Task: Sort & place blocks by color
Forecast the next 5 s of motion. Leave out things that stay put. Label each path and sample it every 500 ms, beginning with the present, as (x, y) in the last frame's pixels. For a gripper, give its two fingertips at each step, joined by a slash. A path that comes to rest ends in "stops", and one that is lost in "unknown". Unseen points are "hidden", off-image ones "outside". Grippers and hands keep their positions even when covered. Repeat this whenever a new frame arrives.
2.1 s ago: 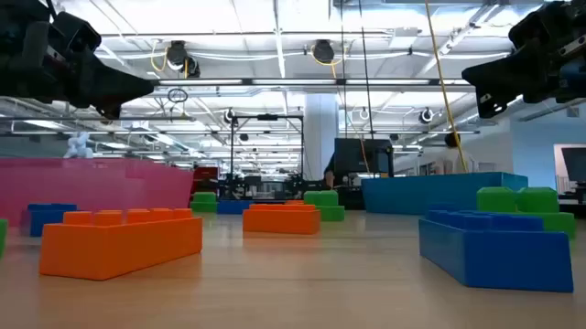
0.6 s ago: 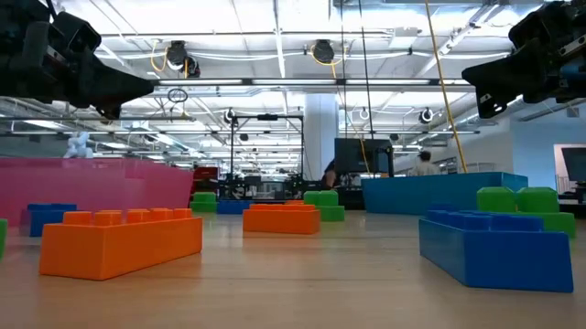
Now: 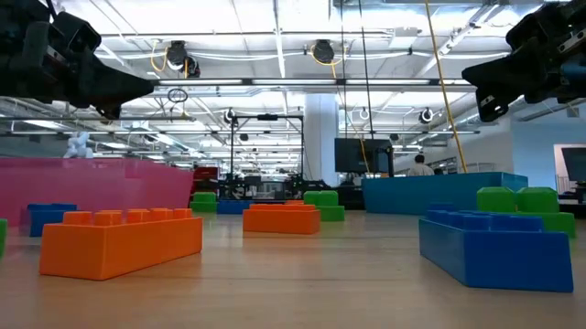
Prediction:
green block: (204, 203) (204, 203) (204, 203) (204, 203) (204, 203) (204, 203) (204, 203) (204, 203) (204, 203) (202, 198) (202, 140)
robot's left gripper: (153, 88)/(151, 85) (153, 48)/(151, 43) (172, 37)/(173, 36) (191, 117)/(195, 121) (197, 163)/(191, 169) (213, 168)/(203, 176) (216, 171)/(204, 177) (205, 188)/(192, 195) (203, 200)/(191, 207) (200, 196)/(196, 200) (208, 132)/(207, 134)
robot's right gripper: (467, 86)/(467, 86) (459, 76)/(459, 76) (458, 29)/(458, 29) (450, 37)/(449, 39) (443, 46)/(440, 55) (443, 48)/(439, 59) (443, 50)/(438, 62) (443, 50)/(438, 61) (443, 49)/(438, 60) (443, 49)/(438, 61) (441, 55)/(438, 66)

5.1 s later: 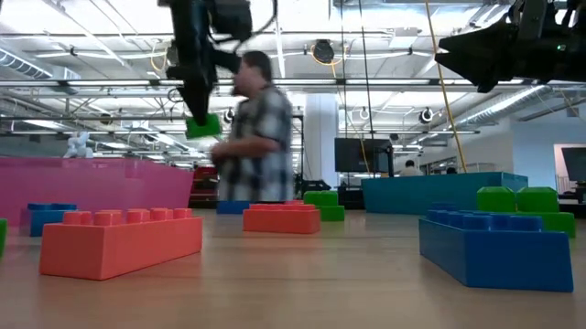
green block: (202, 126) (138, 150) hidden hidden hidden hidden hidden hidden hidden hidden hidden
blue block: (235, 207) (235, 207) (235, 207) (235, 207) (235, 207) (235, 207) (235, 207) (234, 207) (235, 206) (266, 172) (334, 90)
robot's left gripper: (202, 123)/(201, 123) (137, 151)/(134, 152) (128, 165)/(124, 166) (132, 164)/(120, 168) (206, 129)/(206, 136) (228, 168)/(231, 171) (235, 193)/(235, 196) (231, 197)/(230, 200) (232, 208)/(232, 212) (240, 206)/(240, 210) (339, 91)/(343, 86)
robot's right gripper: (441, 56)/(438, 67) (441, 55)/(438, 67) (441, 54)/(438, 66) (441, 53)/(438, 66) (442, 50)/(438, 63) (441, 50)/(438, 62) (440, 57)/(438, 67) (440, 58)/(438, 67) (441, 56)/(438, 66) (441, 57)/(438, 66) (429, 26)/(427, 39)

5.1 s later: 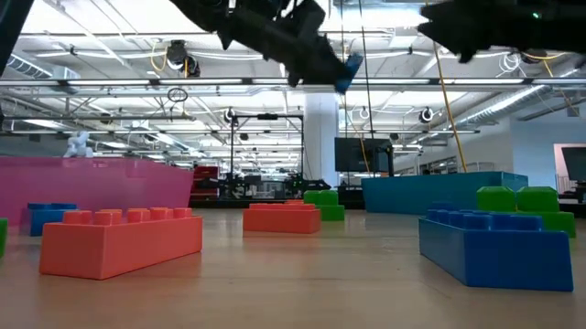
blue block: (348, 73) (352, 65) (356, 57) (366, 57) (396, 90) (427, 124) (435, 140) (429, 144) (427, 152) hidden hidden
robot's left gripper: (348, 77)/(352, 72) (361, 56)/(362, 49) (369, 43)/(370, 34) (364, 53)/(366, 44) (314, 98)/(320, 100) (285, 101)/(292, 107) (285, 103)/(291, 108) (282, 110)/(288, 115) (280, 117)/(287, 122) (280, 117)/(287, 122) (303, 117)/(309, 114)
robot's right gripper: (419, 13)/(417, 27) (360, 21)/(366, 40) (357, 17)/(358, 39) (358, 37)/(360, 44) (375, 71)/(380, 69) (416, 115)/(423, 109) (427, 134)/(435, 129) (420, 137)/(445, 123) (417, 143)/(440, 130) (413, 128)/(443, 121) (384, 118)/(400, 120)

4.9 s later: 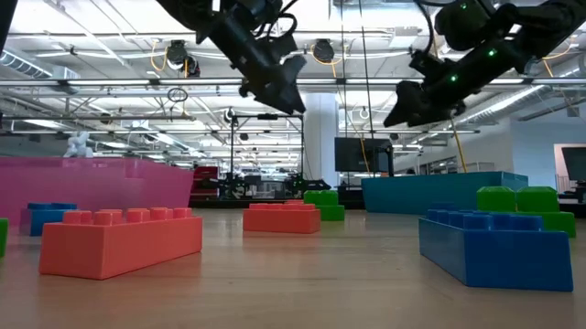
green block: (323, 207) (323, 207) (327, 207) (333, 207) (340, 207) (366, 207) stops
robot's left gripper: (296, 113)/(306, 111) (316, 145)/(312, 149) (317, 171)/(312, 178) (323, 197)/(317, 205) (326, 195)/(323, 201) (316, 205)/(315, 205) (295, 172)/(298, 176) (294, 173)/(306, 178) (301, 181)/(311, 186) (301, 187)/(311, 190) (299, 188)/(308, 192)
robot's right gripper: (389, 121)/(411, 121) (381, 106)/(394, 113) (382, 87)/(387, 104) (377, 76)/(383, 96) (378, 79)/(383, 97) (381, 85)/(386, 103) (383, 90)/(388, 106) (383, 89)/(387, 105) (376, 76)/(380, 90) (368, 56)/(375, 70) (368, 57)/(376, 73)

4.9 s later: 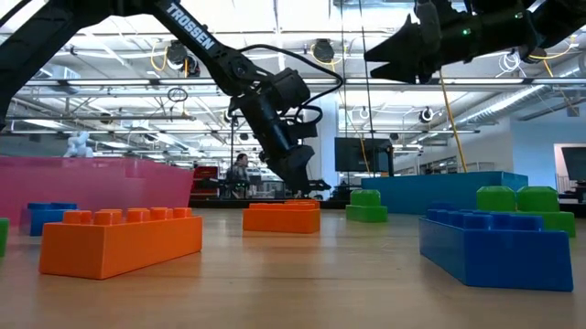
orange block: (301, 207) (301, 207) (301, 207) (301, 207) (301, 207) (300, 207) (296, 207) (289, 207) stops
robot's left gripper: (299, 188)/(309, 192) (298, 192)/(306, 196) (294, 195)/(300, 197) (296, 195)/(299, 197) (291, 195)/(295, 198) (291, 196)/(294, 201) (284, 197)/(287, 202) (271, 199)/(274, 206) (273, 196)/(276, 201) (274, 189)/(277, 195) (280, 189)/(285, 195)

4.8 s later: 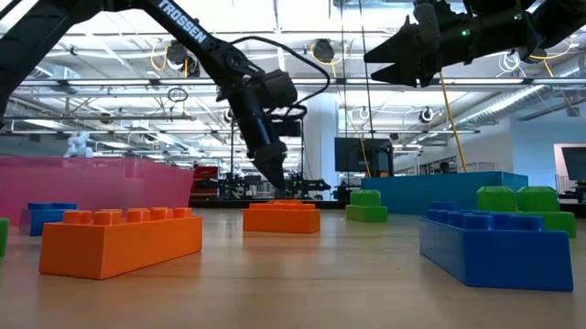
orange block: (285, 207) (285, 207) (285, 207) (283, 207) (281, 207) (281, 207) (281, 207) (280, 204) (277, 198) (282, 180) (312, 116)
robot's left gripper: (279, 188)/(283, 192) (276, 194)/(282, 200) (275, 198)/(281, 203) (274, 196)/(279, 201) (275, 193)/(282, 197) (277, 186)/(285, 188) (271, 197)/(282, 200) (269, 210)/(277, 214) (265, 211)/(269, 214) (273, 180)/(277, 181) (332, 73)/(335, 67)
robot's right gripper: (368, 58)/(377, 75) (368, 54)/(376, 72) (367, 53)/(376, 71) (367, 53)/(376, 71) (368, 54)/(376, 72) (368, 53)/(376, 72) (368, 53)/(376, 71) (367, 47)/(375, 68) (367, 47)/(375, 68) (366, 48)/(374, 67) (357, 22)/(362, 47)

